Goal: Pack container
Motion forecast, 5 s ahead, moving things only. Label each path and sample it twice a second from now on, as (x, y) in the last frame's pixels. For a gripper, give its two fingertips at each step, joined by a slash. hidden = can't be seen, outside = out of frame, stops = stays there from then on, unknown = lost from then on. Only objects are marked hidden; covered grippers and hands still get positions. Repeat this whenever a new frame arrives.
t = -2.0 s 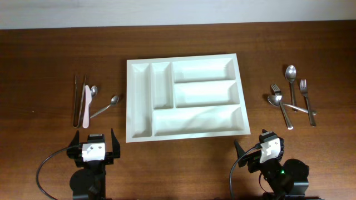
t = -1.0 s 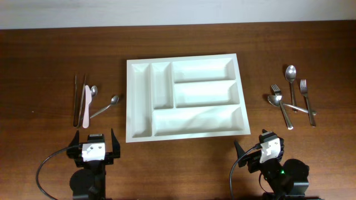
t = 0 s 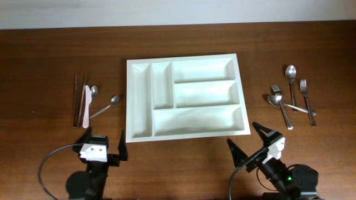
metal fork: (307, 102) hidden (307, 102) (307, 102) (307, 102) (307, 102) (305, 102) (314, 92) (280, 44) (211, 60) (201, 67)
robot's left gripper: (92, 128)/(122, 130) (79, 106)/(112, 107) (64, 76)/(96, 76) (70, 89)/(101, 88) stops
robot's right gripper: (229, 139)/(252, 124) (237, 105)/(263, 97) (246, 74)/(274, 71) (292, 81)/(318, 88) (296, 88)/(318, 95) (301, 96)/(312, 101) (306, 101)/(307, 101) (315, 93)/(315, 93) (273, 39)/(273, 39) (204, 59)/(204, 59) (194, 68)/(194, 68)

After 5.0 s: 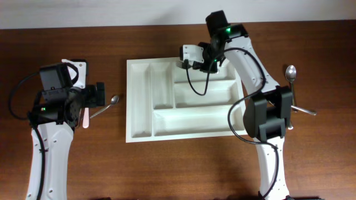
metal fork: (201, 67) (202, 76) stops
metal fork: (281, 106) (281, 106) (281, 106) (281, 106) (281, 106) (281, 106) (282, 106) (283, 106) (289, 102) hidden (206, 70)
robot's right gripper: (194, 68)/(194, 68) (194, 77)/(193, 72) (249, 32)/(264, 20) (288, 77)/(301, 82) (280, 102)/(290, 104) (282, 109)/(291, 110) (280, 108)/(285, 109) (282, 109)/(282, 109) (292, 89)/(292, 89) (219, 51)/(220, 50) (203, 71)/(203, 71)

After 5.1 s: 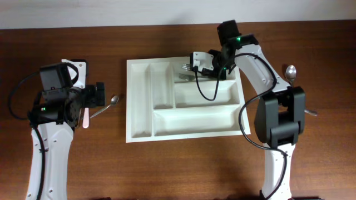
large metal spoon: (292, 87) (292, 87) (292, 87) (292, 87) (292, 87) (297, 75) (301, 63) (306, 52) (257, 58) (217, 68) (209, 88)
large metal spoon: (291, 106) (291, 106) (291, 106) (291, 106) (291, 106) (283, 98) (276, 91) (268, 83) (267, 82) (266, 82) hidden
robot's right gripper: (203, 73)/(203, 73) (204, 76)/(206, 68) (263, 37)/(276, 34) (287, 77)/(302, 83) (290, 82)/(307, 86) (290, 87)/(295, 88) (292, 89)/(292, 89) (307, 50)/(307, 50) (260, 47)/(260, 47) (212, 74)/(212, 74) (204, 92)/(204, 92)

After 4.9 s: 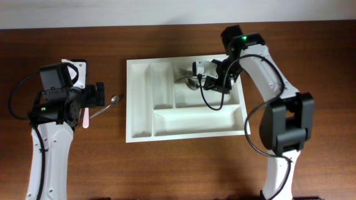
large metal spoon: (210, 87) (206, 93) (205, 93) (205, 93) (205, 93) (205, 93) (205, 93) (205, 93) (205, 93) (206, 96) (205, 102)
large metal spoon: hidden hidden (266, 82) (266, 82) (266, 82) (266, 82) (262, 74) (252, 53) (219, 80) (208, 92) (206, 93)
robot's right gripper: (205, 89)/(205, 89) (204, 94)/(205, 84) (253, 42)/(271, 35) (261, 72)/(275, 66) (258, 84)/(268, 78) (266, 84)/(269, 82) (267, 83)/(267, 83) (262, 49)/(262, 49) (211, 85)/(211, 84) (211, 104)/(208, 85) (247, 35)/(274, 24)

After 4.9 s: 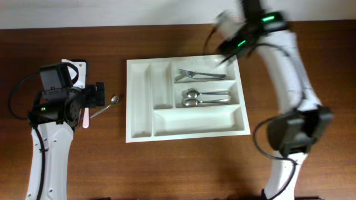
robot's left gripper: (70, 90)/(101, 89) (69, 81)/(99, 81) (79, 104)/(106, 99) (50, 110)/(76, 100) (57, 104)/(82, 100) (69, 105)/(93, 105) (70, 106)/(92, 107) (62, 101)/(86, 102) (65, 104)/(87, 105) (68, 104)/(83, 105) (74, 103)/(83, 104)
robot's right gripper: (218, 59)/(235, 40) (314, 40)/(337, 56) (314, 47)/(335, 65) stops

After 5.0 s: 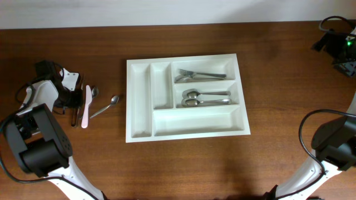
thin metal tongs: (77, 101) (73, 100) (80, 52) (135, 85) (191, 119) (187, 122) stops
robot's left gripper: (74, 103)/(83, 104) (74, 101)/(75, 101) (86, 55)/(87, 55) (175, 84)/(175, 86) (191, 118)/(190, 120) (182, 96)/(188, 118) (79, 60)/(110, 72) (49, 108)/(71, 101) (79, 105)/(94, 103) (85, 99)/(100, 100) (86, 105)/(98, 105)

